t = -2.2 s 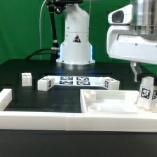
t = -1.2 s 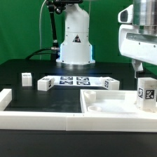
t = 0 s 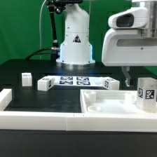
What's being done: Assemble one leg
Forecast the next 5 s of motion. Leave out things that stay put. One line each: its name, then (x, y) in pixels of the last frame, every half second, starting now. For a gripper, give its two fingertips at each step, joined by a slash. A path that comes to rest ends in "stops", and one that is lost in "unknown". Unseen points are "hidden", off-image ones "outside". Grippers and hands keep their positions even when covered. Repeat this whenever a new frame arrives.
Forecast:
gripper: (134, 86)/outside (136, 87)/outside (142, 86)/(156, 86) (142, 85)/(156, 87) (143, 84)/(154, 88) (145, 84)/(153, 88) (140, 83)/outside (136, 84)/outside (134, 86)/outside (134, 88)/outside (142, 88)/(156, 88)

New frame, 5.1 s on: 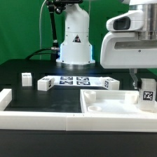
gripper: (141, 88)/(156, 88) (141, 88)/(155, 89) (141, 87)/(154, 90) (143, 87)/(152, 91) (146, 86)/(150, 90) (145, 85)/(153, 92) (139, 85)/outside (135, 86)/outside (134, 87)/outside (133, 88)/outside (141, 88)/(156, 88)

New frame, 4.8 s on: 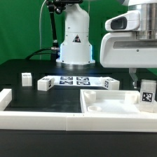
gripper: (139, 88)/outside (141, 88)/(156, 88) (141, 87)/(154, 89) (142, 87)/(152, 90) (145, 86)/(150, 90) (147, 86)/(148, 90) (147, 85)/(150, 92) (145, 84)/(153, 92) (140, 84)/outside (135, 85)/outside (133, 86)/outside

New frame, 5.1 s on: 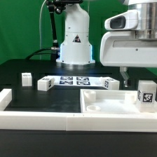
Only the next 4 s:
gripper: (132, 87)/outside (135, 89)/outside (140, 89)/(155, 89) (140, 88)/(153, 90) (141, 88)/(149, 91) (144, 87)/(148, 91) (145, 87)/(146, 91) (146, 85)/(148, 93) (140, 86)/(152, 93)

